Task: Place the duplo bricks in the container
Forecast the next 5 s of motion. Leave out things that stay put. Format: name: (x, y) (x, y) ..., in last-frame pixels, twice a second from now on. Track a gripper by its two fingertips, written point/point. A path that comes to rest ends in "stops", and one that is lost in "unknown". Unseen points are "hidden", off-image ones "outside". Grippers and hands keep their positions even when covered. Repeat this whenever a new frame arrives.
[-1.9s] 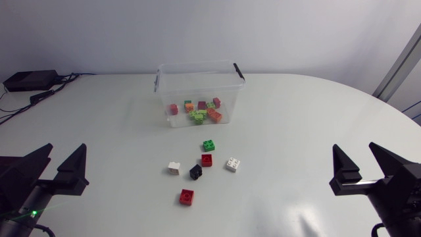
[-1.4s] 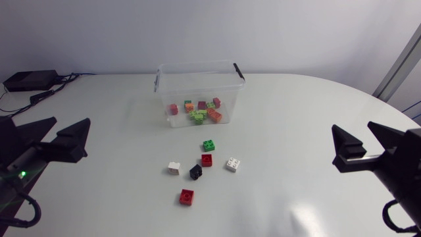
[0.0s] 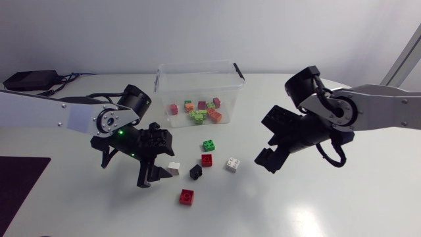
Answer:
white duplo brick: (174, 169) (172, 168) (171, 167) (176, 130) (183, 84) (180, 59) (181, 87) (182, 104) stops
white duplo brick: (233, 165) hidden hidden hidden hidden hidden hidden (215, 69) (212, 82) (214, 105) (217, 117)
robot's left gripper: (174, 158)/(171, 181) (178, 165)/(175, 180) (172, 171)/(171, 178) (168, 130)/(168, 137) (181, 85)/(184, 90) (178, 60)/(182, 63) (167, 62)/(186, 72) (164, 122)/(177, 149) (175, 158)/(179, 193) (183, 177)/(179, 211) (188, 190)/(182, 220)
robot's right gripper: (254, 167)/(269, 148) (242, 173)/(254, 154) (231, 175)/(242, 157) (230, 171)/(234, 163) (235, 155)/(240, 148) (228, 127)/(233, 120) (222, 91)/(229, 85) (213, 77)/(220, 72) (205, 70)/(213, 64) (213, 68)/(234, 54) (233, 105)/(254, 88)

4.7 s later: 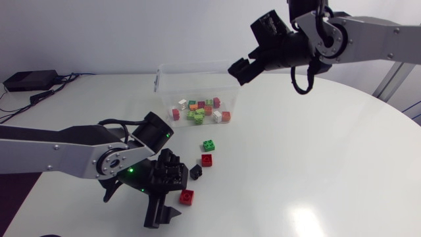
red duplo brick: (187, 197) (186, 198) (177, 192) (171, 153) (166, 106) hidden hidden hidden hidden (183, 111) (183, 111)
green duplo brick: (209, 145) (209, 145) (209, 145) (209, 145) (209, 145) (215, 136) (222, 125) (230, 114) (223, 92) (212, 68) (221, 95)
robot's left gripper: (183, 185)/(178, 218) (188, 196)/(184, 216) (181, 198)/(179, 208) (172, 147)/(173, 158) (167, 105)/(171, 115) (156, 66)/(163, 74) (158, 56)/(166, 61) (174, 52)/(182, 56) (165, 63)/(184, 76) (162, 105)/(177, 129) (182, 143)/(192, 171)
robot's right gripper: (226, 76)/(248, 61) (230, 117)/(250, 100) (219, 142)/(239, 126) (210, 144)/(231, 134) (202, 149)/(223, 140) (202, 151)/(218, 144) (209, 148)/(216, 145) (223, 120)/(232, 118) (227, 92)/(236, 90) (207, 69)/(216, 68) (198, 73)/(215, 70)

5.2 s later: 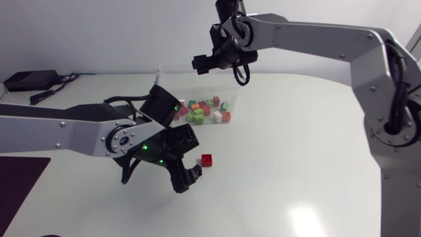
black duplo brick: (195, 172) (197, 171) hidden (193, 168) (176, 139) (162, 90) (167, 76) (173, 63) (178, 68) (182, 85) (186, 102)
red duplo brick: (207, 160) (207, 160) (207, 160) (207, 160) (207, 160) (207, 160) (208, 152) (210, 144) (210, 124) (209, 97) (208, 70)
robot's left gripper: (186, 154)/(196, 182) (188, 157)/(199, 179) (191, 168)/(199, 181) (186, 173)/(190, 179) (169, 146)/(174, 152) (158, 100)/(163, 105) (158, 76)/(163, 80) (168, 68)/(174, 71) (175, 72)/(190, 79) (159, 67)/(179, 79) (131, 16)/(160, 30)
robot's right gripper: (199, 73)/(221, 69) (222, 71)/(250, 67) (235, 106)/(262, 100) (220, 147)/(238, 129) (215, 176)/(220, 152) (209, 173)/(209, 152) (208, 172)/(208, 159) (211, 166)/(211, 159) (217, 135)/(218, 127) (213, 86)/(217, 79) (208, 68)/(214, 62)

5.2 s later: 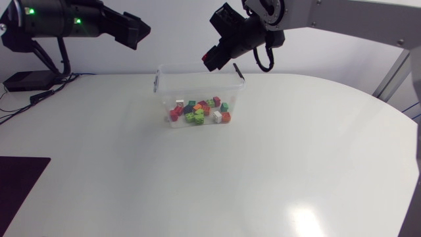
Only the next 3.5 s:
red duplo brick: (207, 59) (201, 93) (207, 108) (210, 115) stops
robot's left gripper: (122, 21)/(153, 35) (98, 36)/(131, 51) (58, 49)/(99, 66) (29, 73)/(75, 89) (27, 99)/(73, 114) (36, 121)/(79, 132) (50, 140)/(89, 145) unknown
robot's right gripper: (204, 66)/(210, 61) (193, 71)/(204, 62) (211, 56)/(233, 41) (278, 52)/(313, 38) (341, 71)/(388, 61) (357, 106)/(408, 99) (336, 138)/(378, 135) unknown

